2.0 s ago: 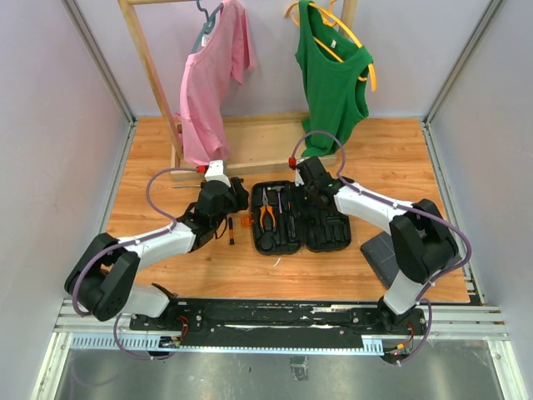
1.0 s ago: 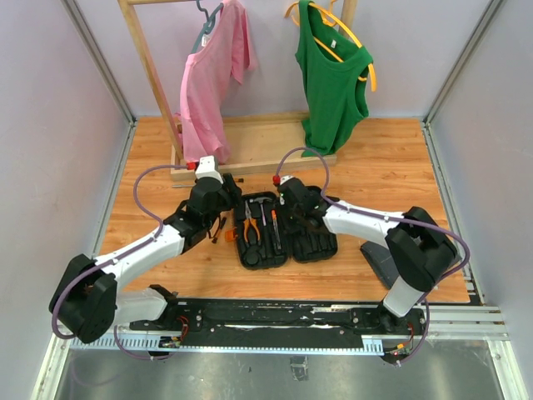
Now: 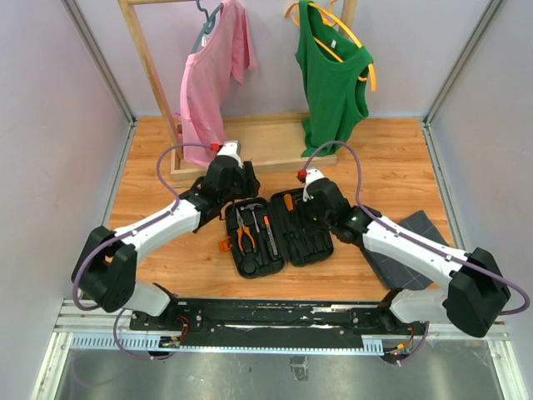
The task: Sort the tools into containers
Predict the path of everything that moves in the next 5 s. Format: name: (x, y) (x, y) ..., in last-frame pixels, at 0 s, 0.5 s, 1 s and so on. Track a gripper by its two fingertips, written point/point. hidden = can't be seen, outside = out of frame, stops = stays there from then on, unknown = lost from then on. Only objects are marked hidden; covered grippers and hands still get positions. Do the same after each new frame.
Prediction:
robot's left gripper: (243, 184)/(258, 183) (274, 193)/(287, 193) (281, 198)/(292, 199) (284, 199)/(292, 199) (284, 199)/(291, 199) (285, 198)/(291, 198) (286, 197)/(291, 197) (286, 197)/(291, 197) (287, 197)/(292, 196) (286, 196)/(292, 196) (277, 174)/(287, 174)
robot's right gripper: (292, 221)/(302, 217) (309, 229)/(318, 228) (310, 231)/(318, 230) (310, 232)/(317, 231) (306, 236)/(310, 235) (302, 237)/(304, 237) (303, 238)/(303, 238) (303, 239)/(303, 238) (303, 240)/(303, 240) (303, 238)/(304, 238) (303, 227)/(313, 224)

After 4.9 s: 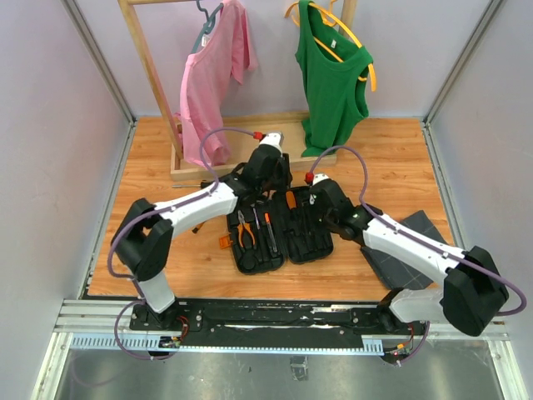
black tool case: (279, 230) (279, 230) (280, 230) (285, 231) (291, 233) (296, 234) (299, 237) (302, 240) stops
robot's left gripper: (281, 176)/(291, 177) (228, 192)/(240, 190) (206, 201)/(217, 197) (206, 201)/(217, 197) (205, 203)/(217, 199) (201, 206)/(216, 202) (200, 197)/(215, 187) (205, 190)/(218, 179) (208, 189)/(221, 179) (209, 188)/(221, 178) (207, 197)/(217, 189)
robot's right gripper: (302, 227)/(311, 225) (301, 229)/(313, 225) (273, 228)/(284, 223) (273, 226)/(280, 222) (275, 225)/(281, 222) (291, 228)/(297, 226) (299, 225)/(306, 223) (303, 229)/(310, 227) stops

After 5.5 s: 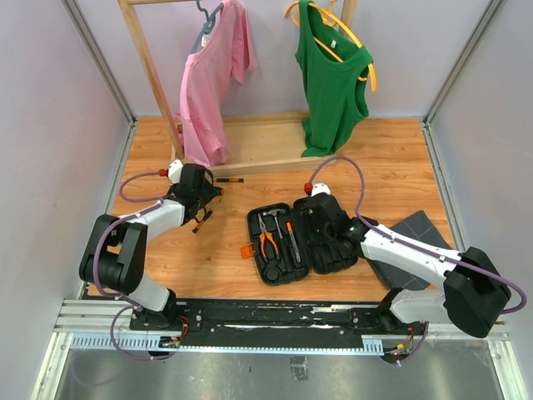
large black and orange screwdriver: (197, 188) (196, 188) (196, 188) (195, 189) (195, 191) (192, 194) (190, 196) (188, 197) (188, 196) (182, 207) (181, 206)
robot's left gripper: (199, 200)/(211, 190) (197, 193)/(211, 181) (199, 192)/(212, 182) (200, 191)/(211, 182) (195, 198)/(202, 191) (186, 207)/(196, 197) (181, 200)/(193, 189) (178, 203)/(189, 193) (179, 196)/(183, 193) (174, 203)/(176, 201) (171, 197)/(171, 196)

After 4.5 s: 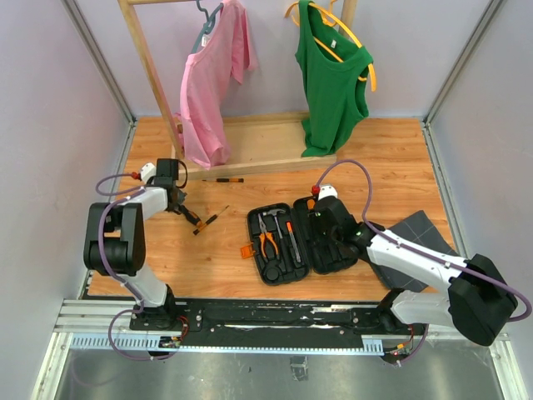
large black and orange screwdriver: (182, 208) (181, 206) (197, 204) (224, 211) (256, 225) (272, 221) (274, 221) (286, 222) (299, 224) (307, 229) (312, 238)
robot's left gripper: (174, 203)/(175, 202) (171, 197)/(172, 196) (184, 195)/(185, 194) (219, 202)/(220, 201) (255, 215)/(256, 215) (269, 210)/(270, 210) (271, 210)/(272, 210) (271, 211)/(274, 209) (264, 208)/(274, 205) (259, 206)/(271, 203) (261, 210)/(273, 208)
robot's right gripper: (310, 232)/(317, 231) (309, 232)/(317, 230) (302, 227)/(313, 223) (283, 228)/(296, 220) (275, 238)/(286, 232) (272, 239)/(282, 236) (271, 240)/(278, 238) (274, 239)/(279, 238) (291, 238)/(297, 236) (316, 251)/(324, 249) (320, 259)/(328, 256)

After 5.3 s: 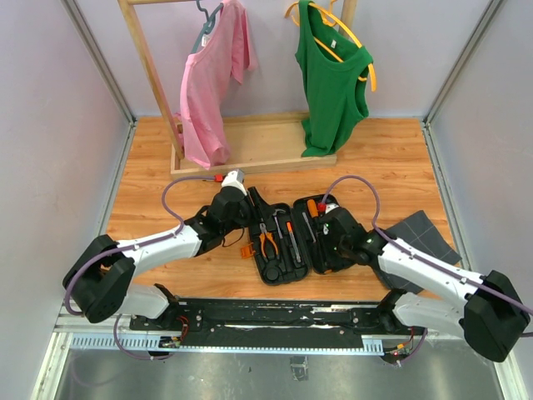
robot's left gripper: (262, 211)/(274, 208) (264, 212)/(275, 209) (264, 213)/(275, 210) (268, 209)/(278, 207) (276, 210)/(286, 208) (276, 212)/(285, 210) (284, 204)/(293, 204) (289, 209)/(298, 208) (286, 204)/(297, 204) (289, 208)/(298, 208) (294, 210)/(301, 210)
robot's right gripper: (318, 259)/(326, 257) (316, 258)/(324, 256) (314, 258)/(324, 256) (312, 253)/(324, 250) (311, 252)/(321, 250) (302, 255)/(310, 253) (311, 245)/(320, 243) (309, 241)/(334, 236) (314, 236)/(339, 230) (308, 249)/(322, 245) (308, 251)/(315, 250)

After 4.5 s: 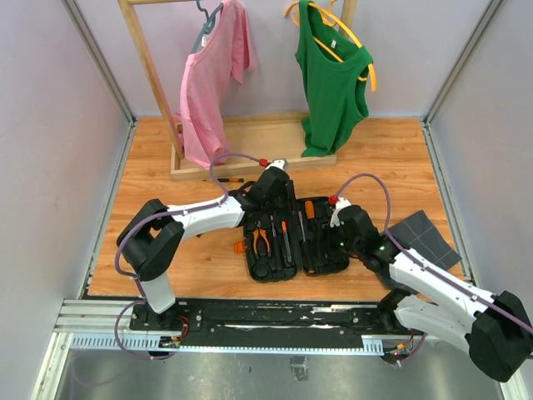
robot's left gripper: (289, 208)/(298, 208) (294, 210)/(301, 210) (294, 211)/(302, 211) (294, 212)/(302, 212) (295, 212)/(302, 212) (297, 213)/(302, 213) (300, 211)/(303, 211) (297, 213)/(301, 213) (297, 213)/(301, 213) stops
robot's right gripper: (308, 248)/(322, 245) (308, 251)/(315, 250) (307, 255)/(314, 254) stops

